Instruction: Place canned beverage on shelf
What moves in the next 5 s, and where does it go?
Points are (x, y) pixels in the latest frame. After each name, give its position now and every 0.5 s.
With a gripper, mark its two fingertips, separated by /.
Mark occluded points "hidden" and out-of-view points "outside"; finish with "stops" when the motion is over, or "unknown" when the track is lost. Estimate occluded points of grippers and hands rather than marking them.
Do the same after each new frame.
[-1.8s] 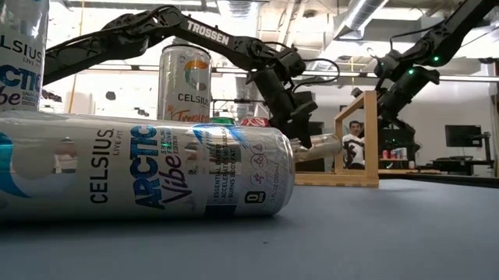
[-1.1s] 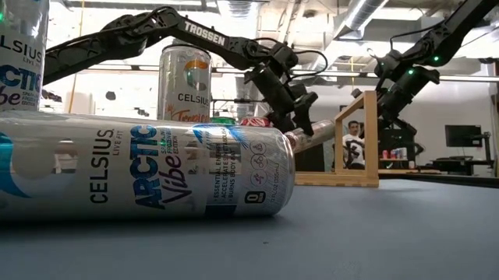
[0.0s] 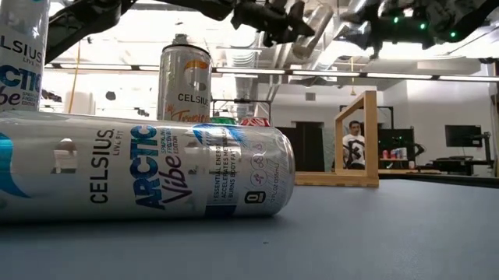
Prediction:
silver and orange Celsius can: (312, 31) (320, 16) (321, 14) (322, 12) (321, 12) (320, 14) (320, 22) (321, 33) (321, 45) (310, 61) (301, 74)
robot's left gripper: (305, 25)/(314, 20) (317, 5)/outside (320, 0)/outside outside outside outside (315, 22)/(325, 5) (288, 12)/outside (291, 12)/outside (294, 16)/outside (289, 27)/(286, 12)
robot's right gripper: (341, 18)/(344, 34) outside/(340, 12) outside/(331, 12) outside/(317, 13) outside/(324, 7) outside/(324, 7) (320, 2)/(323, 14) (320, 21)/(321, 34) (313, 34)/(313, 46) (299, 53)/(301, 64) (291, 64)/(292, 75)

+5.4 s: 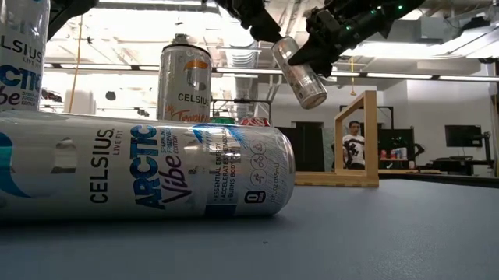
silver and orange Celsius can: (299, 72) (298, 70) (299, 70) (299, 71) (294, 77) (291, 92) (292, 114) (292, 130) (290, 134) (289, 136) (287, 138)
robot's left gripper: (287, 31)/(284, 18) (290, 41)/(286, 31) (293, 38)/(286, 27) (296, 45)/(291, 40) (288, 54)/(284, 52) (292, 56)/(290, 54) (296, 88)/(291, 88) (296, 102)/(295, 101) (295, 102)/(296, 101) (293, 109)/(294, 108) (290, 110)/(289, 110)
robot's right gripper: (289, 61)/(290, 72) (288, 59)/(289, 70) (288, 59)/(289, 70) (289, 61)/(289, 71) (303, 73)/(305, 84) (322, 57)/(326, 68) (324, 61)/(330, 71) stops

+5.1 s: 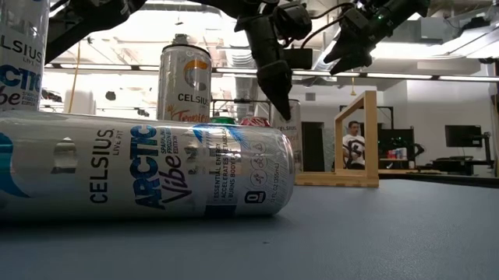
robot's left gripper: (290, 110)/(289, 110) (291, 112)/(289, 112) (296, 91)/(296, 93) (284, 81)/(282, 80) (261, 39)/(263, 39) (247, 27)/(249, 25) (243, 30)/(244, 28) stops
robot's right gripper: (324, 61)/(330, 72) (325, 61)/(331, 72) (326, 62)/(332, 74) (319, 79)/(322, 90) (308, 77)/(308, 85) (288, 95)/(289, 102) (284, 118)/(284, 122) (284, 119)/(285, 122) (284, 121)/(287, 122) (282, 125)/(286, 128) (281, 125)/(285, 126)

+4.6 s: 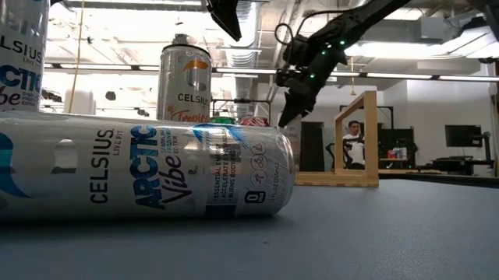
robot's left gripper: (241, 31)/(243, 29) (241, 31)/(243, 29) (241, 31)/(243, 29) (241, 31)/(243, 29) (241, 31)/(244, 28) (241, 31)/(244, 28) (239, 32)/(242, 29) (220, 21)/(217, 4) (206, 11)/outside outside outside
robot's right gripper: (280, 126)/(284, 129) (280, 125)/(284, 126) (277, 126)/(280, 127) (275, 126)/(279, 128) (278, 128)/(281, 129) (277, 125)/(281, 127) (277, 118)/(280, 119) (290, 64)/(291, 65) (315, 42)/(322, 42) (319, 47)/(325, 47) (312, 42)/(317, 44)

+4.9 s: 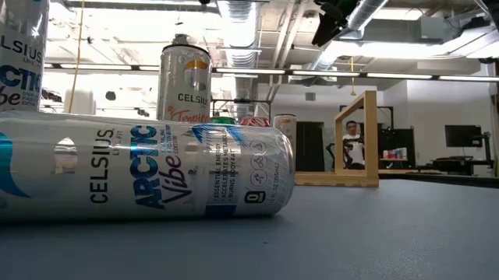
silver and orange Celsius can: (184, 117) (184, 117) (184, 117) (184, 117) (184, 116) (187, 116) (189, 117) (193, 112) (219, 93) (270, 93) (293, 86)
robot's left gripper: outside outside outside (201, 27)/outside (197, 44)/(206, 14) (206, 51)/(219, 22) (200, 64)/(209, 42) (200, 76)/(210, 63) (226, 56)/(229, 43) (277, 55)/(277, 46) (281, 56)/(285, 53)
robot's right gripper: (313, 42)/(318, 44) (311, 42)/(317, 44) (314, 47)/(319, 49) (314, 47)/(319, 49) (312, 45)/(316, 48) (311, 44)/(316, 48) (311, 44)/(315, 47) (311, 44)/(316, 47) (314, 46)/(319, 49) (320, 49)/(326, 52) (322, 50)/(329, 54)

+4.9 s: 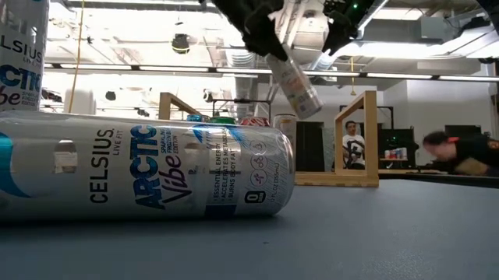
silver and orange Celsius can: (294, 82) (288, 103) (285, 123) (288, 124) (283, 131) (282, 136) (282, 140) (284, 141) stops
robot's left gripper: (286, 51)/(290, 47) (283, 67)/(286, 64) (286, 91)/(287, 91) (291, 92)/(290, 92) (288, 96)/(287, 97) (287, 108)/(285, 110) (286, 107)/(283, 110) (288, 96)/(286, 99) (276, 68)/(273, 71) outside outside
robot's right gripper: (322, 50)/(329, 54) (322, 50)/(329, 54) (322, 50)/(329, 54) (322, 50)/(329, 54) (322, 50)/(329, 54) (322, 50)/(329, 54) (322, 50)/(329, 54) (322, 50)/(329, 54) (323, 51)/(330, 54) (321, 49)/(326, 53) (306, 30)/(308, 43)

